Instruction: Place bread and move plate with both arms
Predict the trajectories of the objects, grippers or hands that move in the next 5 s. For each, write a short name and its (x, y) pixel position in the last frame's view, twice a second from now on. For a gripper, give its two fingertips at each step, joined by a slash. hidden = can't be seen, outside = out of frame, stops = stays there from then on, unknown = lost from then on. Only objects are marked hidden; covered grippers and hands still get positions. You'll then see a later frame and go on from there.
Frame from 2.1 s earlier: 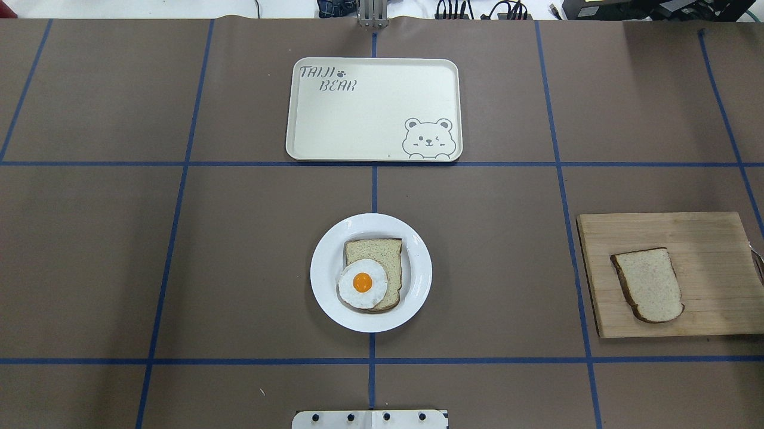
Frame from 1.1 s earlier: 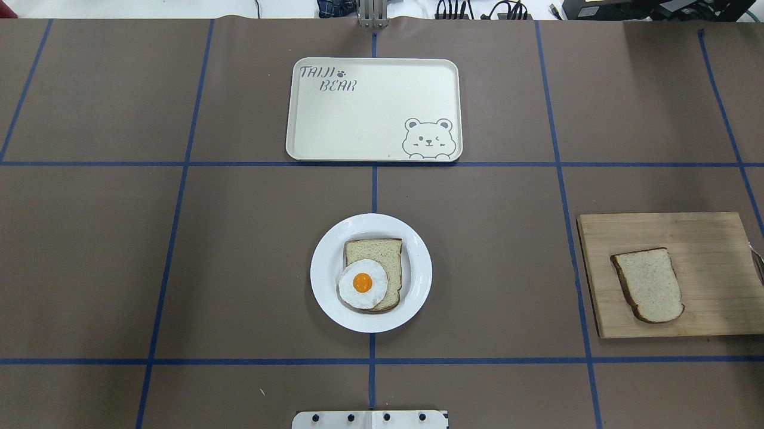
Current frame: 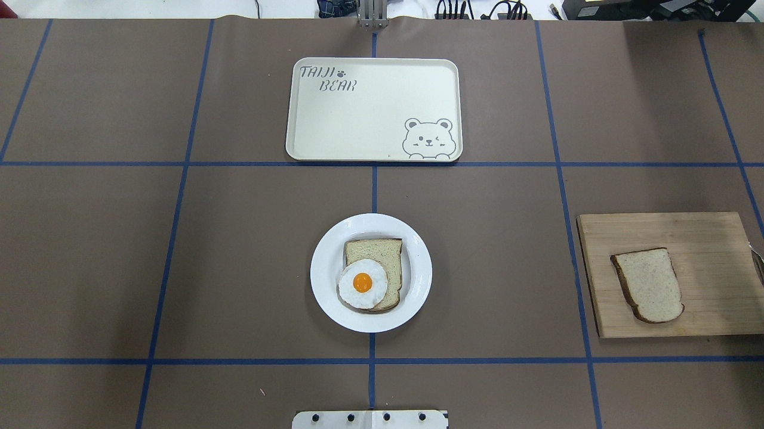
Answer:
robot's right gripper: outside (706, 206)/(745, 207) (662, 233)/(699, 235) (645, 250)/(675, 250) (654, 257)/(683, 256) (655, 258)/(677, 257) (653, 261)/(667, 260) (655, 262)/(659, 261) (668, 257)/(669, 257) (676, 251)/(677, 250) (654, 241)/(677, 239)

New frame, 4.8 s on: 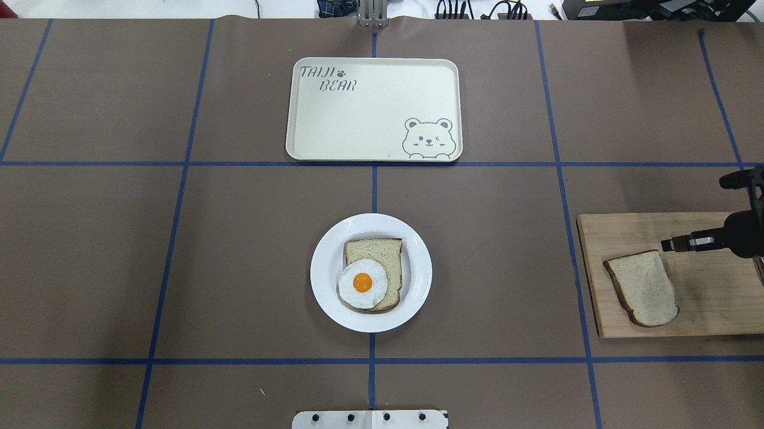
bread slice with dark crust: (641, 288) (641, 288) (641, 288) (642, 289) (642, 289) (641, 286) (641, 284) (649, 266) (608, 234) (480, 218) (397, 234)
robot's right gripper: (666, 244)/(671, 243) (650, 243)/(681, 240) (644, 251)/(665, 248) (639, 257)/(658, 254) (644, 259)/(655, 257) (652, 262)/(657, 261) (660, 257)/(664, 257) (681, 239)/(684, 238) (640, 199)/(643, 199) (490, 177)/(493, 178) (399, 226)/(402, 226)

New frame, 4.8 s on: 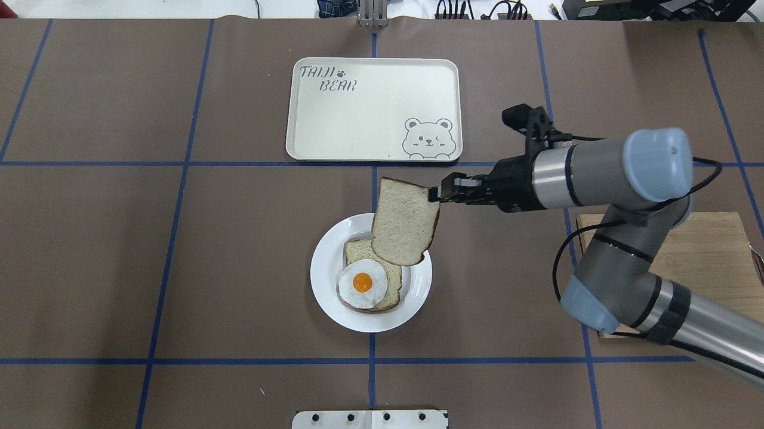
bread slice with dark crust: (405, 222) (389, 247) (373, 272) (366, 273) (358, 275) stops
robot's left gripper: outside outside outside outside outside outside outside (103, 159)/(129, 152) (212, 196)/(239, 185) (245, 239)/(271, 230) (279, 269)/(299, 265)
robot's right gripper: (428, 197)/(432, 198) (390, 244)/(394, 244) (388, 252)/(392, 251) (385, 242)/(391, 241) (389, 192)/(425, 193) (476, 117)/(516, 126) (600, 111)/(645, 109) (739, 154)/outside outside outside outside

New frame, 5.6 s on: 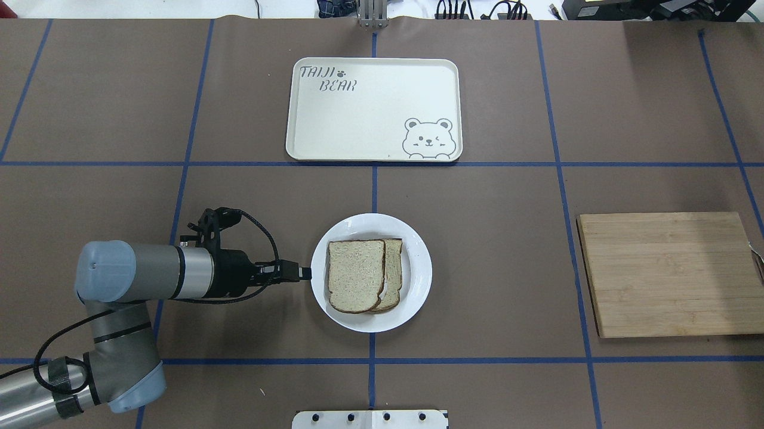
bread slice with dark crust: (357, 275) (357, 275) (358, 275) (363, 277) (375, 274) (383, 230) (383, 168) (379, 110) (378, 91) (376, 94) (370, 99)
round white plate: (371, 273) (371, 273) (372, 273) (377, 274) (386, 271) (393, 228) (391, 165) (384, 108) (380, 92) (378, 94) (374, 97)
yellowish bread slice: (372, 275) (372, 275) (374, 275) (378, 277) (387, 275) (395, 231) (392, 168) (385, 110) (382, 94) (379, 96) (376, 99)
robot's left gripper: (300, 276)/(311, 274) (309, 280)/(320, 277) (322, 290)/(332, 286) (330, 290)/(333, 289) (339, 287)/(341, 286) (353, 254)/(354, 253) (353, 199)/(354, 198) (363, 140)/(364, 138) (366, 123)/(367, 122) (362, 126)/(367, 118) (338, 147)/(358, 115)

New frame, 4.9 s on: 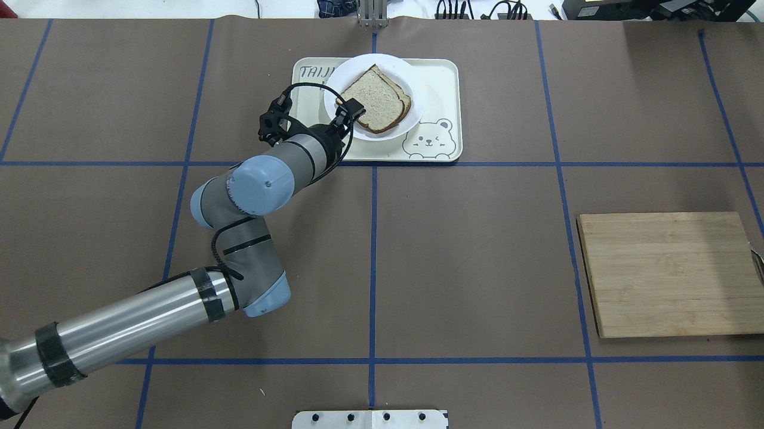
robot's left gripper: (342, 142)/(360, 112) (322, 166)/(348, 138) (270, 177)/(308, 178) (176, 132)/(216, 156) (15, 85)/(55, 115) outside outside outside outside stops

